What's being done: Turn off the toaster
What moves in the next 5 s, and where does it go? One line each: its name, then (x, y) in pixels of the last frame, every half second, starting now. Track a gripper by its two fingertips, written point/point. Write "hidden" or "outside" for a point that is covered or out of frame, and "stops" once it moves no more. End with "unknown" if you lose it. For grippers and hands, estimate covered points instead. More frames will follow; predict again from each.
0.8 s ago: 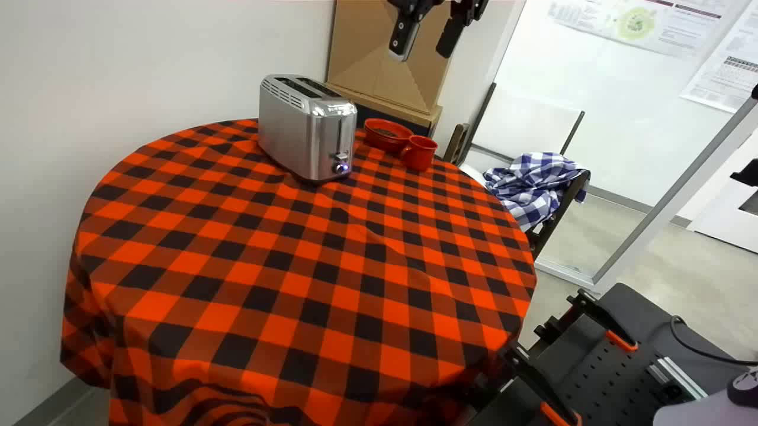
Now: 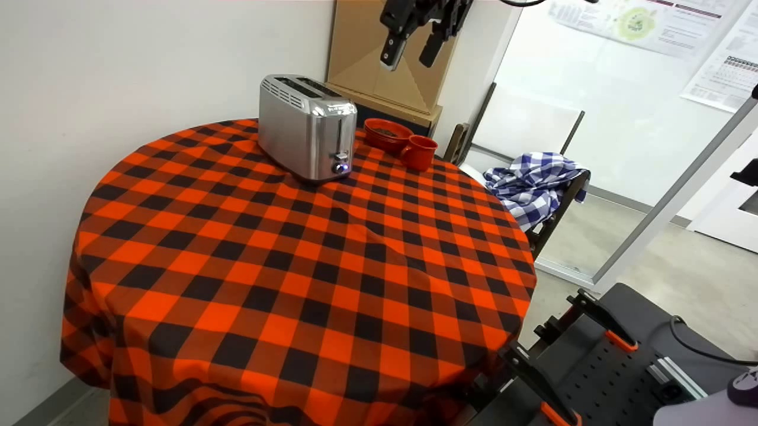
gripper: (423, 64)/(387, 68) (398, 106)/(376, 114) (378, 134)/(357, 141) (372, 145)/(351, 153) (377, 154)/(356, 163) (384, 157)/(364, 168) (374, 157)/(354, 169) (375, 163)/(355, 174) (371, 160)/(349, 170) stops

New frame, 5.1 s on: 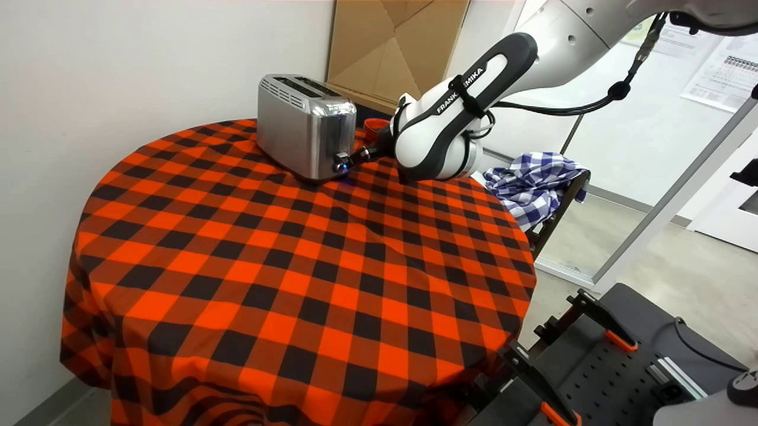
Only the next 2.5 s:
gripper: (369, 159)/(347, 167) (364, 160)/(342, 168) (359, 162)/(344, 163) (374, 179)/(365, 169) (392, 155)/(374, 145) (425, 137)/(397, 133)

